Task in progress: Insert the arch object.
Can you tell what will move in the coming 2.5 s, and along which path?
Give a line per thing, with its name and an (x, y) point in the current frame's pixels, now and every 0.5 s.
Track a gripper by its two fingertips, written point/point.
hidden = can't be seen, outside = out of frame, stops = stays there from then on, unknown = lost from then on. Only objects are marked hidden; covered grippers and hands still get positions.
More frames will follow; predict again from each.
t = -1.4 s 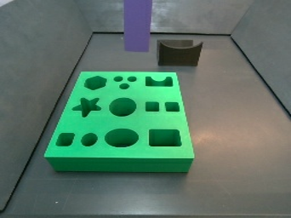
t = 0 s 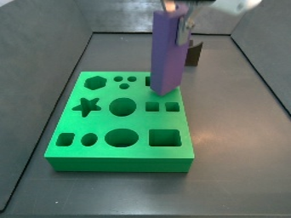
purple arch block: (169, 50) (167, 49) (165, 48) (163, 47) (161, 52) (159, 60)
green shape-sorting board: (122, 122) (122, 122) (122, 122) (122, 122) (124, 117) (124, 114)
robot gripper: (181, 44)/(167, 35) (176, 43)/(166, 35) (170, 42)/(165, 34) (165, 41)/(164, 33) (162, 45)/(161, 37) (159, 53)/(159, 45)

